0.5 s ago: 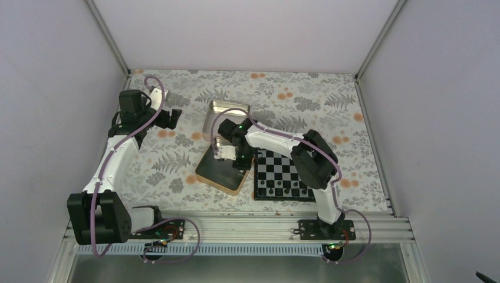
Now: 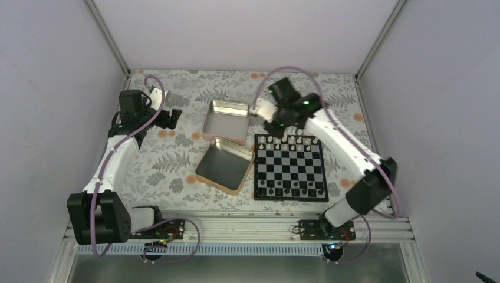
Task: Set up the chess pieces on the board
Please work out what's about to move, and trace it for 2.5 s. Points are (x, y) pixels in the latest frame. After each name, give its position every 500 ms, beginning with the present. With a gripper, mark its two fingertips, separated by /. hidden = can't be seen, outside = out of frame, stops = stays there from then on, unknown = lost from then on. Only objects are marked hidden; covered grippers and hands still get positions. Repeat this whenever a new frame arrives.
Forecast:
robot's right gripper: (266, 128)/(267, 126) (323, 139)/(324, 138) (319, 143)/(320, 142) (317, 146)/(318, 145) stops

